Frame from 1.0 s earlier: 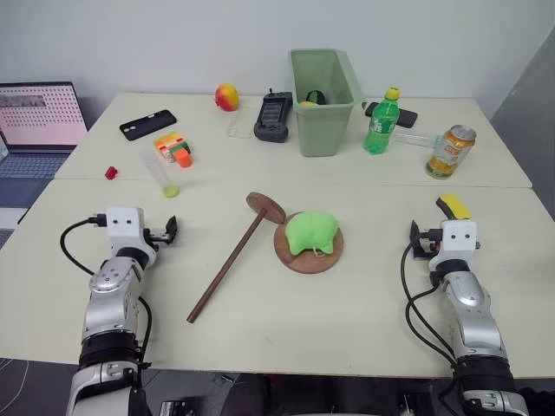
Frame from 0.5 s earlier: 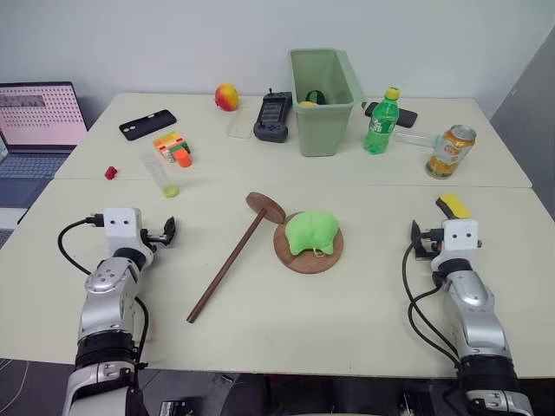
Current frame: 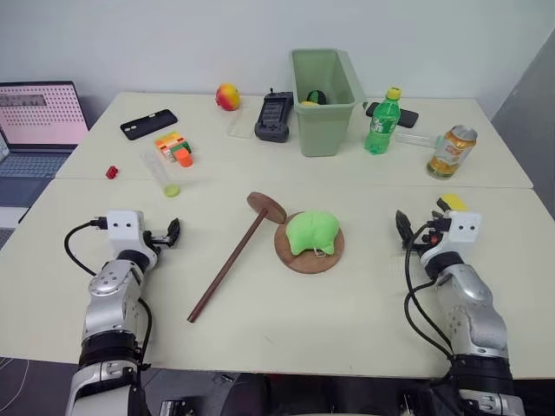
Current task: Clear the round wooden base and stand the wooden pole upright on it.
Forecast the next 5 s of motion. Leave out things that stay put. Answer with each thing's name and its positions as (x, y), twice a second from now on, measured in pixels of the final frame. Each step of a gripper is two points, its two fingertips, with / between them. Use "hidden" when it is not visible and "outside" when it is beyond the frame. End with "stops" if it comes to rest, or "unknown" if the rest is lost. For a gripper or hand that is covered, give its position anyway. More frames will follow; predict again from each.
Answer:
green plush toy: (311, 232) (310, 231) (310, 231) (311, 228) (356, 187) (384, 165) (386, 166) (389, 168) (389, 168) (391, 168) (397, 170)
round wooden base: (309, 243) (306, 242) (306, 242) (306, 242) (303, 241) (302, 241) (304, 241) (305, 241) (305, 241) (318, 249) (322, 249)
wooden pole with disc top: (240, 246) (238, 247) (237, 247) (237, 247) (233, 249) (232, 249) (233, 248) (235, 247) (235, 247) (242, 219) (263, 119)
left gripper: (178, 218)/(139, 217) (215, 207)/(185, 188) (261, 253)/(247, 215) (264, 250)/(248, 213) (279, 233)/(262, 195) (284, 226)/(266, 189) (269, 238)/(251, 209) (254, 250)/(235, 229) (249, 250)/(238, 239) (253, 227)/(246, 220) (272, 141)/(264, 135)
right gripper: (398, 210)/(435, 209) (364, 212)/(394, 191) (310, 244)/(325, 211) (317, 235)/(327, 219) (355, 193)/(364, 182) (370, 174)/(381, 163) (340, 212)/(349, 186) (310, 251)/(318, 209) (308, 258)/(317, 215) (314, 255)/(324, 211) (335, 248)/(349, 205)

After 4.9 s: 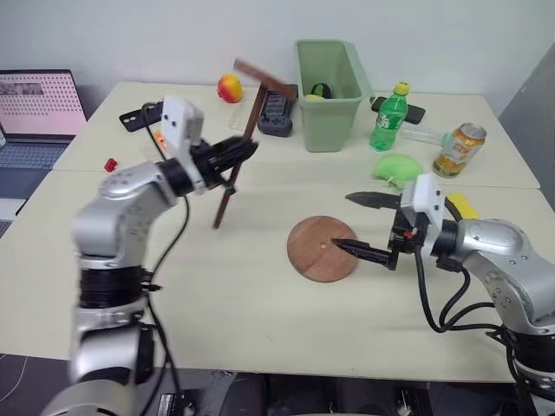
green plush toy: (398, 170) (393, 169) (396, 170) (398, 171) (399, 173) (395, 174) (389, 179) (383, 185) (383, 184) (388, 179) (390, 175)
wooden pole with disc top: (250, 125) (318, 97) (332, 125) (344, 149) (351, 157) (347, 166) (337, 174) (330, 178) (328, 178) (330, 167) (319, 161)
left gripper: (258, 144)/(250, 138) (329, 127)/(320, 124) (340, 151)/(333, 147) (352, 172)/(346, 167) (356, 181)/(350, 175) (352, 194)/(347, 186) (345, 201)/(340, 194) (339, 205)/(336, 198) (338, 206)/(335, 199) (340, 197)/(336, 190) (327, 218)/(316, 206)
right gripper: (330, 240)/(344, 197) (356, 279)/(369, 238) (355, 282)/(370, 242) (349, 285)/(367, 245) (348, 287)/(366, 247) (348, 284)/(368, 247) (348, 281)/(367, 244) (348, 279)/(368, 243) (347, 277)/(368, 241) (345, 275)/(365, 239) (343, 274)/(363, 238)

